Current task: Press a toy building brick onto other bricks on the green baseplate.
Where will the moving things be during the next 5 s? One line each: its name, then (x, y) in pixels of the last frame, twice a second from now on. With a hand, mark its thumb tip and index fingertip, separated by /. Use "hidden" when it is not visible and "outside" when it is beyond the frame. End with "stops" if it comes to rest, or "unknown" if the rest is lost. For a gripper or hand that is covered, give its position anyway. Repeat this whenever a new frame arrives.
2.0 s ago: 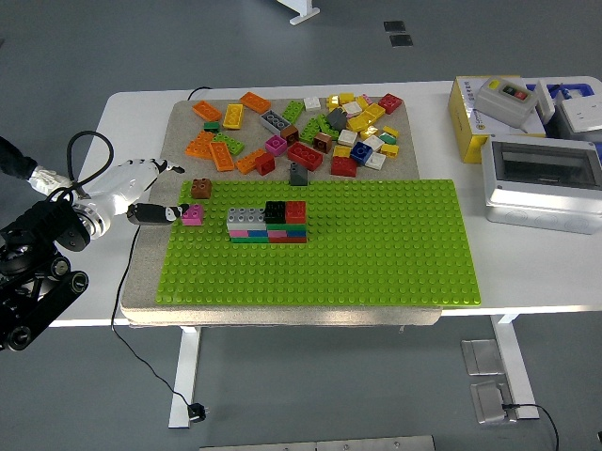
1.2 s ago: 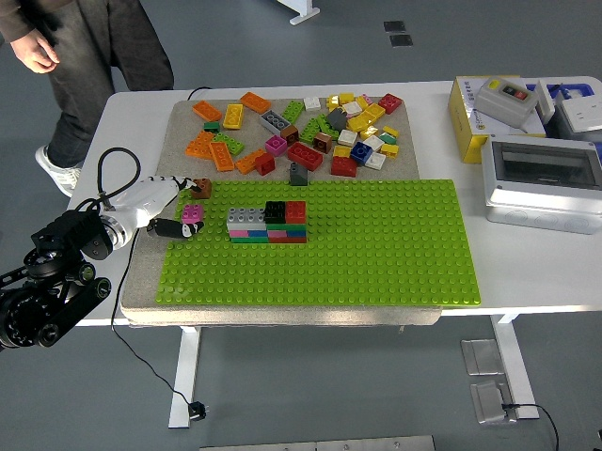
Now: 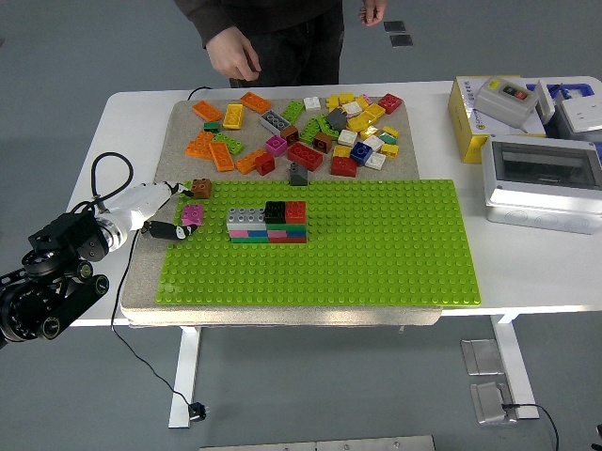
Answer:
pink toy brick: (192, 215) (192, 217) (191, 218) (191, 217) (184, 212) (184, 191) (208, 174) (233, 191) (249, 207) (253, 212) (256, 214)
pink toy brick: (276, 146) (276, 146) (266, 135) (264, 129) (264, 132) (260, 139) (261, 139) (263, 139) (227, 156) (174, 185) hidden
white and black robot hand: (197, 226)/(193, 195) (198, 230)/(194, 205) (195, 228)/(194, 205) (194, 225)/(193, 205) (187, 221)/(187, 200) (188, 200)/(186, 179) (212, 183)/(208, 160) (237, 201)/(234, 179) (252, 216)/(251, 194) (257, 220)/(256, 199) (261, 223)/(259, 201)
human hand on the left: (260, 70)/(254, 80) (281, 143)/(268, 156) (270, 125)/(263, 141) (267, 117)/(262, 134) (267, 122)/(260, 140) (264, 130)/(259, 145) (264, 129)/(258, 145) (265, 128)/(258, 145) (232, 143)/(220, 159) (183, 182)/(168, 194) (191, 199)/(179, 208)
human hand on the right: (368, 20)/(373, 24) (362, 24)/(367, 27) (359, 27)/(364, 30) (359, 30)/(363, 32) (360, 30)/(364, 33) (362, 32)/(366, 34) (363, 34)/(366, 37) (363, 34)/(367, 36) (363, 30)/(366, 33) (361, 24)/(364, 27) (357, 20)/(361, 23)

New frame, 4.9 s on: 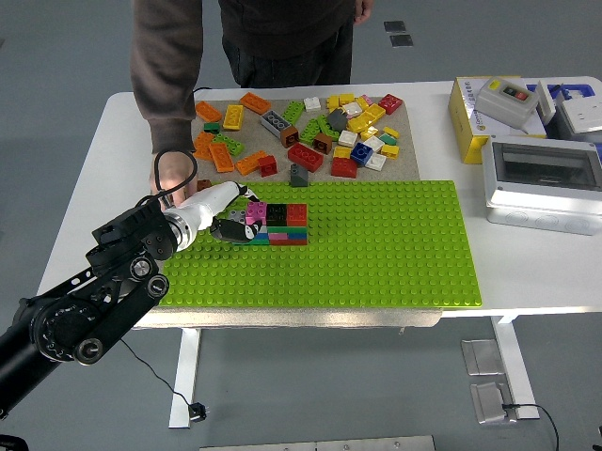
white and black robot hand: (261, 223)/(259, 201) (262, 224)/(261, 202) (262, 225)/(258, 202) (262, 226)/(258, 203) (262, 225)/(260, 201) (261, 226)/(261, 199) (262, 226)/(260, 198) (255, 211)/(248, 184) (261, 201)/(246, 184) (269, 215)/(255, 200) (267, 215)/(252, 201)
human hand on the left: (191, 199)/(180, 209) (189, 197)/(176, 208) (191, 180)/(178, 191) (190, 182)/(177, 193) (190, 183)/(175, 194) (187, 185)/(173, 195) (189, 166)/(176, 182) outside outside outside outside
human hand on the right: (357, 21)/(361, 23) (357, 20)/(360, 23) (359, 23)/(363, 26) (360, 25)/(364, 27) (360, 25)/(364, 28) (359, 25)/(363, 28) (365, 21)/(367, 26) (374, 33)/(379, 39) (276, 56)/(285, 62) (24, 78)/(17, 85) outside

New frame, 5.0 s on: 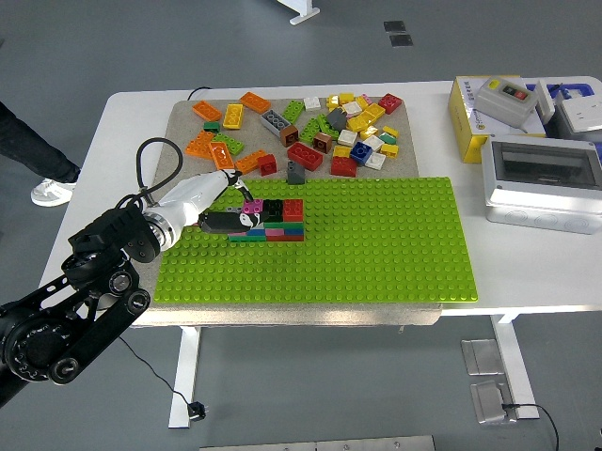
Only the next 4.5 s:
white and black robot hand: (267, 215)/(252, 201) (268, 220)/(253, 207) (270, 222)/(255, 209) (271, 222)/(255, 209) (271, 219)/(255, 206) (263, 201)/(247, 189) (238, 179)/(222, 163) (186, 188)/(173, 160) (192, 212)/(196, 174) (189, 232)/(199, 201)

